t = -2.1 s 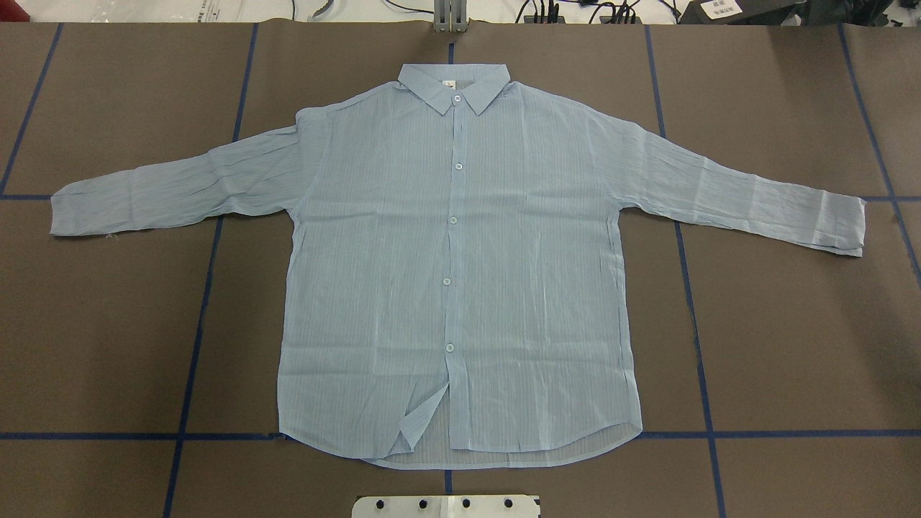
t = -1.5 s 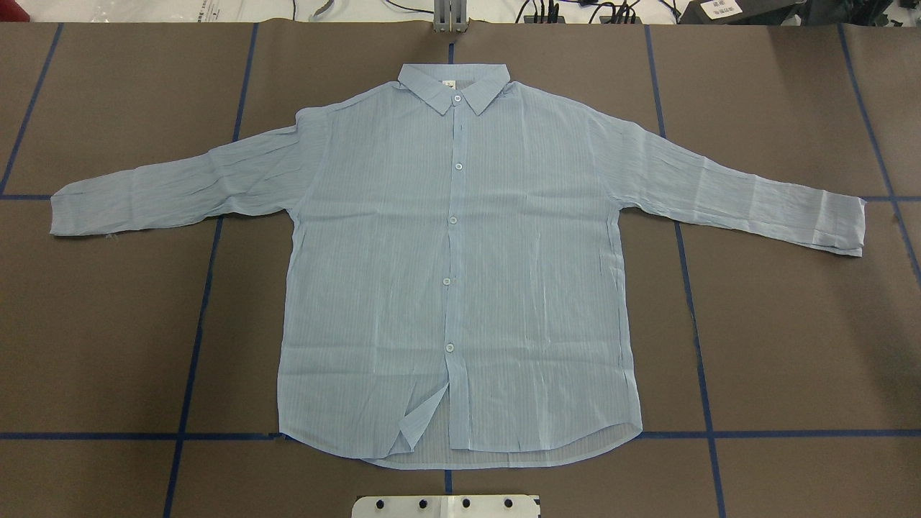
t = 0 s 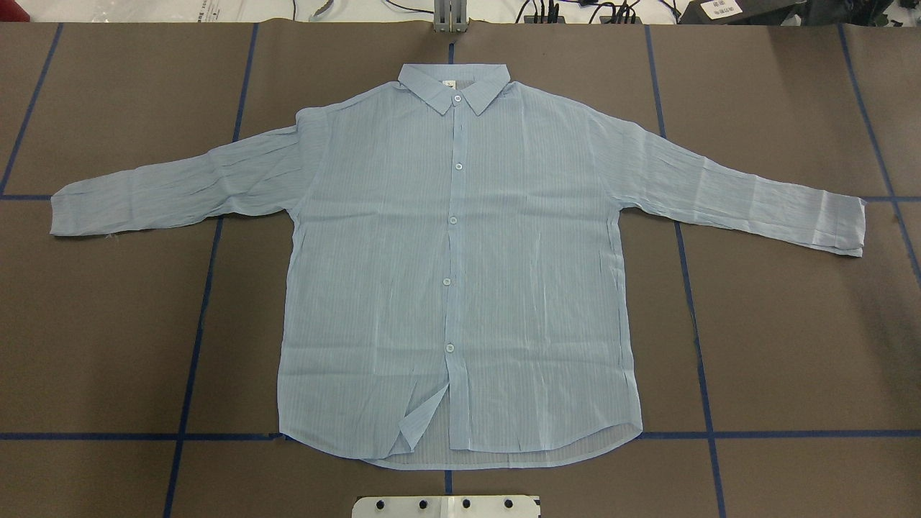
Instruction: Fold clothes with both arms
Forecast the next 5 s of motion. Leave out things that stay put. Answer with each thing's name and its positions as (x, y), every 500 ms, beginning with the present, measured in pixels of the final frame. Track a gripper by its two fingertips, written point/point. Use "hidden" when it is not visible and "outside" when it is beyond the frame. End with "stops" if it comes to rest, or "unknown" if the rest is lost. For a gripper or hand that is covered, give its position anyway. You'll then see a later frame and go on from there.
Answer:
light blue button-up shirt: (458, 259) (458, 259) (458, 259) (458, 259) (458, 259) (458, 259) (457, 259) (451, 259) (441, 261) (431, 264) (429, 265)
robot's right gripper: outside (882, 197)/outside (854, 203)/(896, 202) (844, 205)/(886, 205) (837, 203)/(880, 207) (843, 207)/(869, 210) (850, 208)/(851, 208) (766, 170)/(767, 171) (575, 146)/(575, 146) (430, 133)/(430, 133) (382, 135)/(399, 149)

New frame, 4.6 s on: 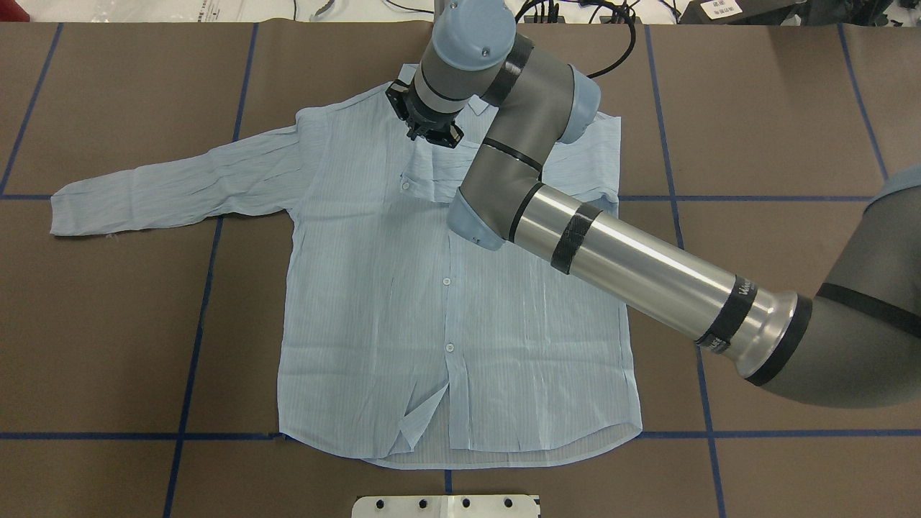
robot's left gripper: outside outside (49, 181)/(96, 183) (42, 200)/(91, 204) (9, 199)/(56, 201) (28, 185)/(72, 187) (30, 178)/(73, 180) (39, 182)/(80, 185) (44, 189)/(83, 192) (56, 194)/(73, 195) (83, 178)/(84, 178)
robot's right gripper: (413, 135)/(414, 135) (370, 132)/(398, 157) (456, 135)/(500, 176) (556, 126)/(603, 163) (567, 124)/(614, 161) (569, 126)/(616, 162) (571, 129)/(619, 165) (570, 133)/(618, 168) stops

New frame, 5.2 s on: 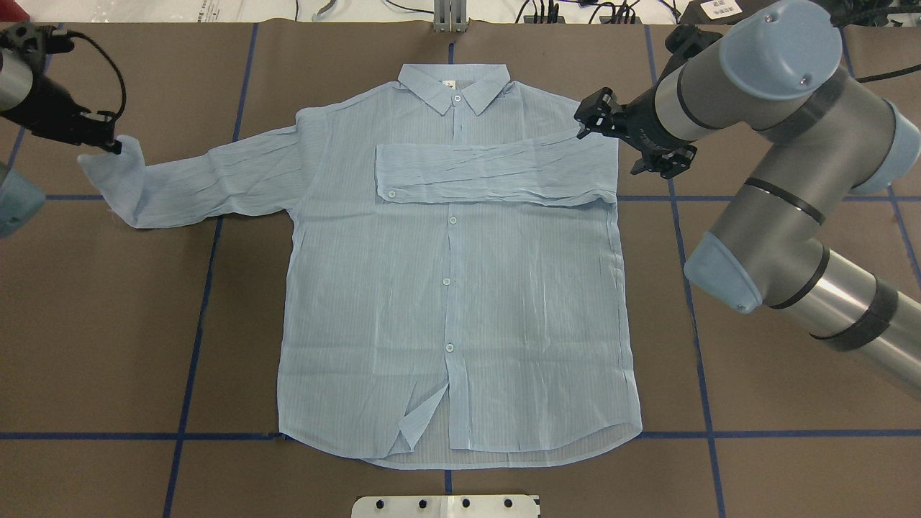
light blue button-up shirt: (430, 265) (446, 269) (455, 272) stops
robot's left gripper: (119, 153)/(120, 153) (311, 148)/(311, 148) (480, 153)/(481, 153) (546, 161)/(547, 160) (524, 187)/(571, 162) (430, 222)/(478, 199) (406, 230)/(453, 209) (403, 234)/(450, 212) (402, 234)/(450, 213) (388, 250)/(437, 228) (331, 360)/(383, 342)
robot's right gripper: (586, 135)/(635, 168) (691, 121)/(744, 144) (736, 131)/(789, 152) (733, 139)/(786, 160) (661, 189)/(708, 216) (624, 298)/(671, 329) (599, 377)/(645, 411) (613, 399)/(657, 430) (618, 405)/(645, 424) (629, 415)/(629, 415) (627, 414)/(627, 414)

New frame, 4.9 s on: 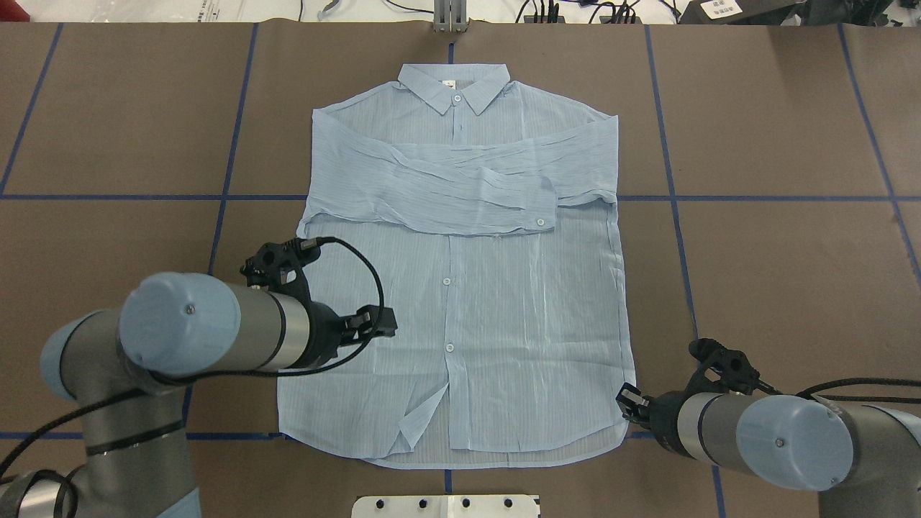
light blue button-up shirt: (459, 275) (459, 275) (459, 275) (459, 275) (459, 275) (460, 275) (461, 275) (467, 271) (471, 248) (463, 200) (461, 183)
robot's left gripper: (340, 343)/(391, 325) (281, 403)/(334, 388) (261, 424)/(310, 409) (263, 437)/(307, 422) (274, 442)/(301, 433) (296, 439)/(296, 439) (303, 434)/(303, 434) (308, 428)/(308, 428) (300, 277)/(300, 277) (296, 151)/(296, 151) (311, 107)/(311, 107)
robot's right gripper: (628, 414)/(628, 414) (628, 411)/(628, 411) (625, 410)/(625, 410) (625, 409)/(625, 409) (625, 410)/(625, 410) (624, 409)/(624, 409) (629, 409)/(629, 409) (663, 399)/(663, 399) (652, 276)/(652, 276) (630, 156)/(630, 156) (618, 116)/(618, 116)

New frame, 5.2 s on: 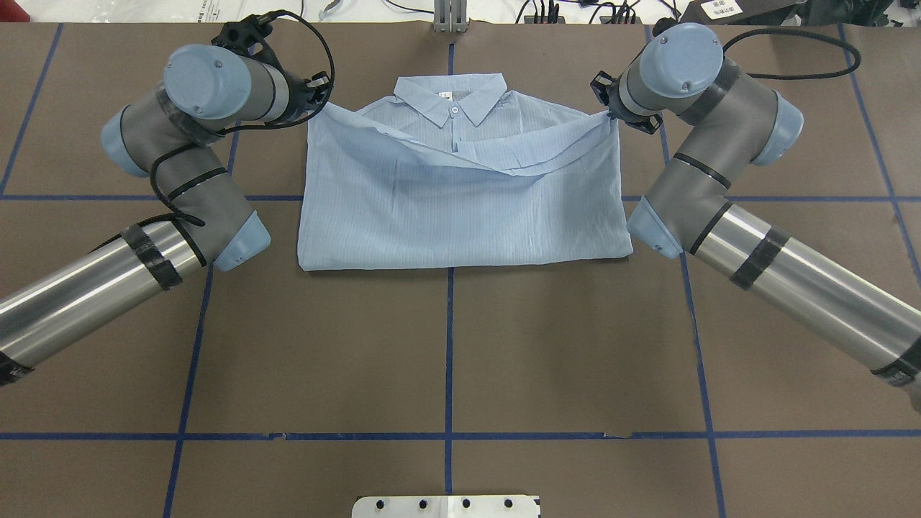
light blue button-up shirt: (462, 181) (462, 180) (462, 180) (462, 181) (462, 181) (463, 183) (464, 184) (479, 207) (529, 293) (535, 367) (535, 367)
robot's left gripper: (317, 104)/(317, 104) (313, 110)/(314, 110) (289, 110)/(325, 97) (285, 107)/(328, 92) (283, 108)/(327, 93) (282, 109)/(326, 94) (279, 113)/(323, 98) (286, 113)/(330, 97) (303, 162)/(346, 143) (309, 238)/(351, 212) (348, 323)/(390, 294)
robot's right gripper: (614, 114)/(614, 114) (611, 115)/(611, 115) (600, 103)/(621, 121) (613, 162)/(650, 196) (600, 216)/(636, 248) (602, 230)/(631, 255) (611, 243)/(616, 248) (630, 279)/(631, 280) (628, 455)/(628, 456) outside (608, 326)/(656, 379)

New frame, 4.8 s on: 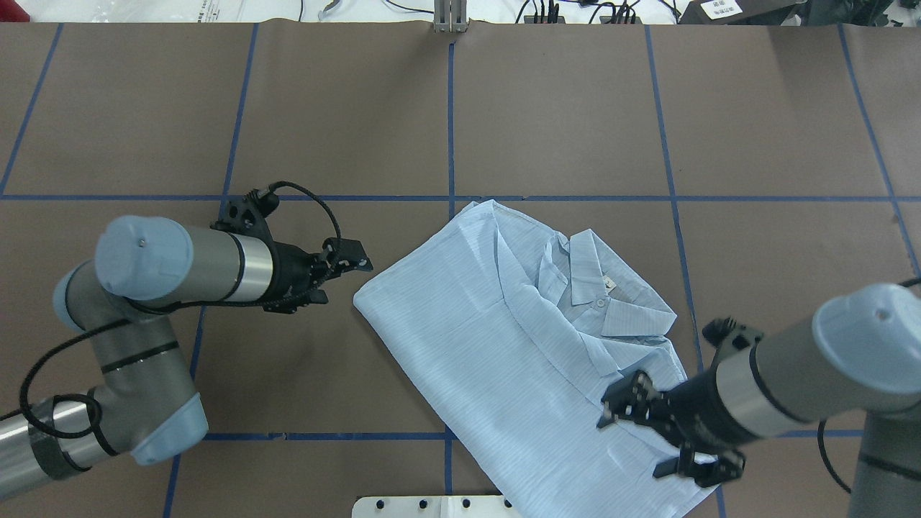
light blue button-up shirt: (535, 367) (535, 367) (527, 361) (518, 353) (504, 340) (434, 257) (421, 245) stops
robot's left gripper: (327, 291)/(369, 263) (367, 334)/(408, 307) (372, 337)/(408, 315) (392, 321)/(392, 321) (369, 227)/(369, 227) (356, 115)/(356, 115) (328, 100)/(350, 89) (252, 131)/(295, 112) (225, 146)/(267, 131) (217, 150)/(260, 135) (215, 151)/(257, 135)
robot's right gripper: (602, 430)/(650, 473) (619, 280)/(663, 330) (617, 273)/(661, 321) (609, 269)/(652, 316) (609, 266)/(652, 313) (609, 261)/(651, 308) (571, 240)/(612, 287) (497, 276)/(548, 305) (477, 327)/(536, 322) (480, 342)/(534, 324) (463, 339)/(515, 319)

